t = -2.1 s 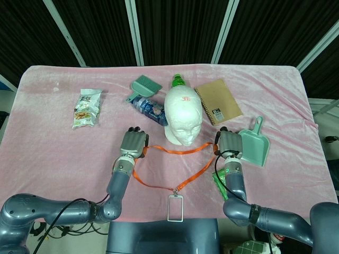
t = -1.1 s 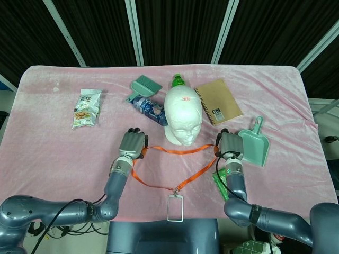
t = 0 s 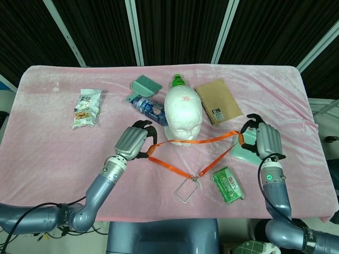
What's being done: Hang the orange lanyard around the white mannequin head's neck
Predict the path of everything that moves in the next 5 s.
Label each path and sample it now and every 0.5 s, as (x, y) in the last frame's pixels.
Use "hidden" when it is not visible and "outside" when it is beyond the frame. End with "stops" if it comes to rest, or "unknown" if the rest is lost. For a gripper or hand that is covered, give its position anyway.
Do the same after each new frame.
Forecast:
orange lanyard with badge holder: (194, 158) (197, 142) (192, 128) (188, 114) (187, 106) (184, 105) (186, 104) (192, 116) stops
left robot hand: (155, 146) (159, 130) (154, 111) (148, 95) (142, 87) (144, 88) (149, 97) (155, 102) (148, 104) (106, 126) (60, 160)

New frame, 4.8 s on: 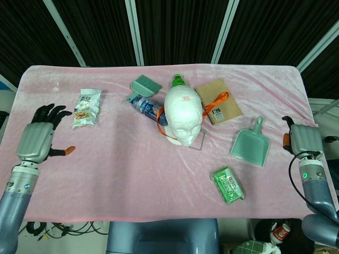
orange lanyard with badge holder: (192, 116) (192, 116) (192, 116) (192, 116) (192, 116) (192, 117) (192, 118) (191, 122) (191, 128) (191, 138) (191, 140)
left robot hand: (75, 147) (38, 180) (36, 183) (34, 185) (32, 183) (32, 183) (31, 183) stops

